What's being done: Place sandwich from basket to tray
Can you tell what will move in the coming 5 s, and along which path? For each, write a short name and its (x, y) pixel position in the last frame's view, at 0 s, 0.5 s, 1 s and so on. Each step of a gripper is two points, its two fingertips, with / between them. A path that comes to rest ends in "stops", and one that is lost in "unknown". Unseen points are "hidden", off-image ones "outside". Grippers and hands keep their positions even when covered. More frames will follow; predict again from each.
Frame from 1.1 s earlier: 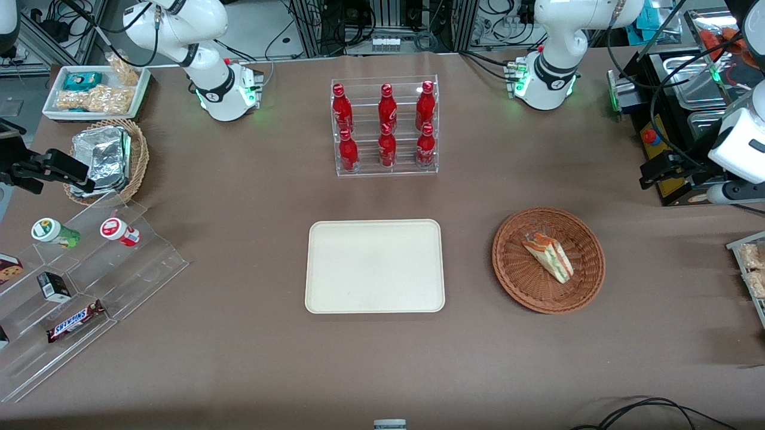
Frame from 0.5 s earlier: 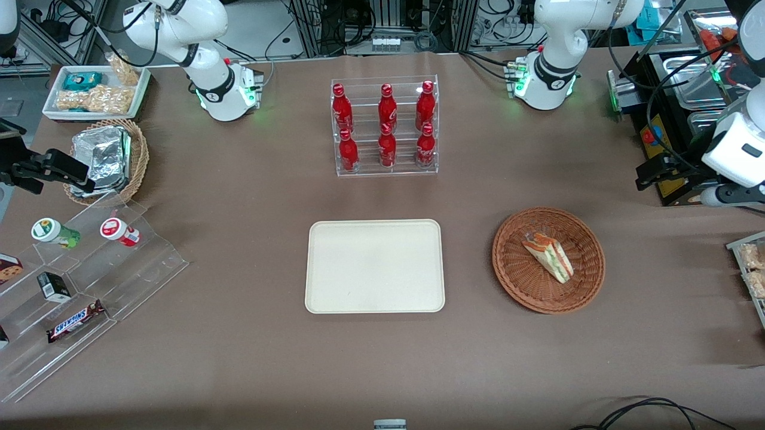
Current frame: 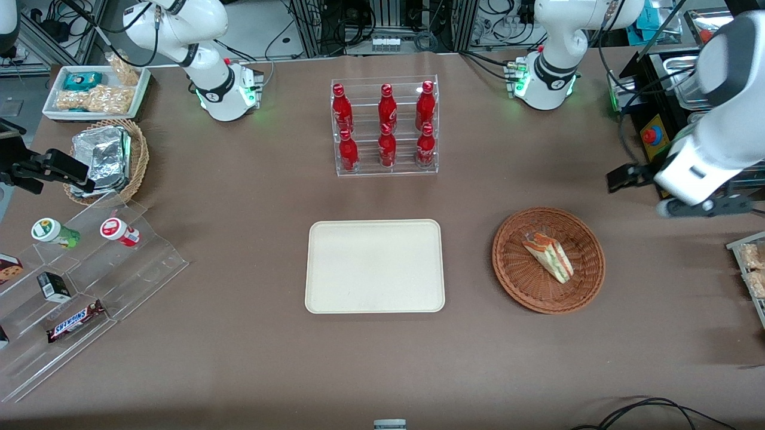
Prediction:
wrapped triangular sandwich: (549, 257) (549, 257) (549, 257) (548, 255) (548, 254) (499, 266) (422, 281) (379, 266) stops
gripper: (612, 189)/(657, 186) (558, 240)/(590, 225) (554, 256)/(571, 229) (546, 259)/(561, 234) (552, 248)/(556, 241) (498, 257)/(502, 254) (416, 266)/(420, 265) (375, 250)/(380, 250) (370, 254)/(379, 253) (383, 257)/(418, 249) (453, 248)/(492, 232)

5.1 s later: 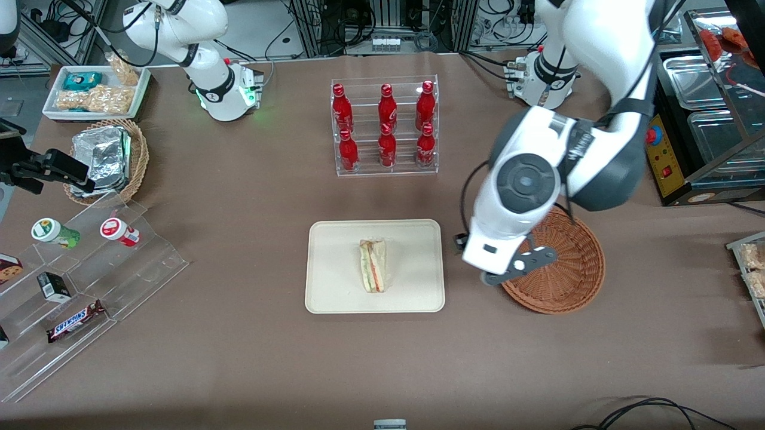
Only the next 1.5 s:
gripper: (466, 248)/(504, 232) (542, 219)/(585, 210) (610, 192)/(659, 188) (641, 186)/(691, 183)

